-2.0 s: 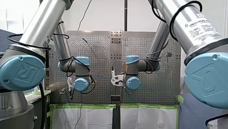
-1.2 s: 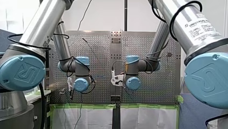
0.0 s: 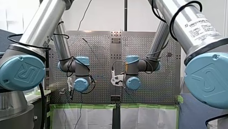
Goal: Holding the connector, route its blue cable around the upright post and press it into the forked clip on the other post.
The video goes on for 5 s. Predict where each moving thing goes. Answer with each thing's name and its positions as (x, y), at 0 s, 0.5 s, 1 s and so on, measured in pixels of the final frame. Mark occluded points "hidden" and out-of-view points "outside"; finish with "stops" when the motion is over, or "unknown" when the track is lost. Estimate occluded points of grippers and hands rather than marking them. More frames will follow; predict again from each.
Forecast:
robot's right gripper: (124, 76) (124, 76) (124, 76) (124, 76) (124, 76) (124, 76) (124, 76) (124, 77) (124, 77) (118, 81) (117, 91)

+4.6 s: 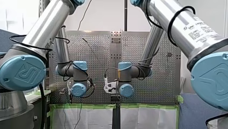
blue cable with connector: (83, 94) (82, 91) (81, 88) (80, 84) (76, 78) (73, 73) (70, 68) (69, 65) (69, 63) (70, 63) (70, 64)
robot's left gripper: (90, 82) (90, 77) (88, 69) (87, 61) (82, 56) (77, 49) (71, 41) (66, 35) (70, 34) (73, 35) (72, 36)
robot's right gripper: (117, 83) (117, 89) (115, 77) (115, 63) (113, 51) (109, 46) (107, 41) (107, 34) (108, 26) (110, 29) (110, 34)

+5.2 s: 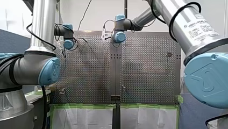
blue cable with connector: (70, 65) (71, 67) (73, 67) (74, 66) (76, 67) (76, 68) (78, 69) (81, 69) (83, 70) (85, 71) (87, 73)
robot's left gripper: (73, 40) (74, 45) (76, 46) (78, 46) (79, 46) (80, 49) stops
robot's right gripper: (110, 38) (112, 49) (115, 53) (117, 56) (118, 62) (121, 67) (130, 70) (138, 74) (144, 85) (148, 100) (152, 114)

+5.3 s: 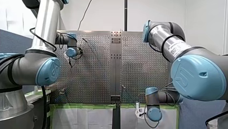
robot's left gripper: (80, 51) (80, 51) (80, 51) (79, 52) (78, 52) (77, 54) (75, 56) (72, 59) (75, 59) (74, 60) (70, 59)
robot's right gripper: (150, 113) (146, 102) (144, 90) (146, 80) (147, 81) (147, 83) stops

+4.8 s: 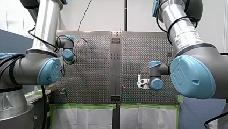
robot's left gripper: (72, 61) (68, 55) (71, 56) (73, 53) (72, 54) (72, 55) (71, 51) (70, 40) (70, 28) (73, 28) (73, 31)

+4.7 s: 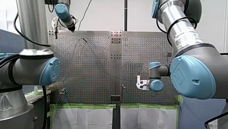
robot's left gripper: (73, 29) (72, 32) (72, 33) (72, 33) (72, 35) (74, 38) (77, 41) (79, 39) (77, 40) (75, 41) (75, 36)

